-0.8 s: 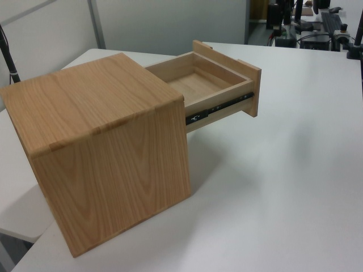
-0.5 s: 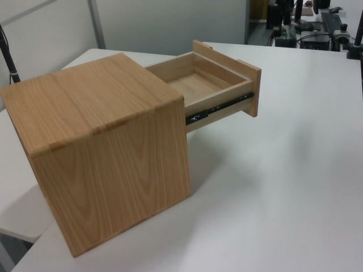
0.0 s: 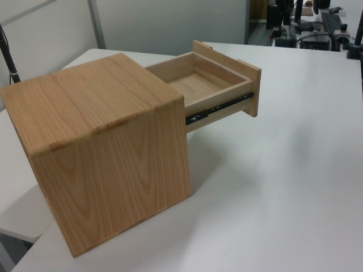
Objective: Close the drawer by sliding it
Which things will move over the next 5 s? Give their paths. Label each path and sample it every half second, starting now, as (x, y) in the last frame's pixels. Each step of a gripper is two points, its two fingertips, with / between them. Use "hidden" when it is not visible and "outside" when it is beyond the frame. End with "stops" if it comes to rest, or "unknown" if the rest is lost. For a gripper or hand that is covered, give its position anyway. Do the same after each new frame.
wooden drawer: (199, 86) (199, 86) (199, 86) (199, 86) (199, 86) (186, 90) (159, 100) (137, 108) hidden hidden hidden
gripper: (286, 26)/(277, 38) (286, 27)/(277, 38) (283, 35)/(280, 39) (271, 42)/(271, 43) (254, 64)/(253, 64) (237, 79)/(237, 79) (205, 92)/(205, 93) (182, 102)/(182, 102) (170, 111)/(170, 111) (169, 115)/(169, 116) (193, 98)/(193, 98)

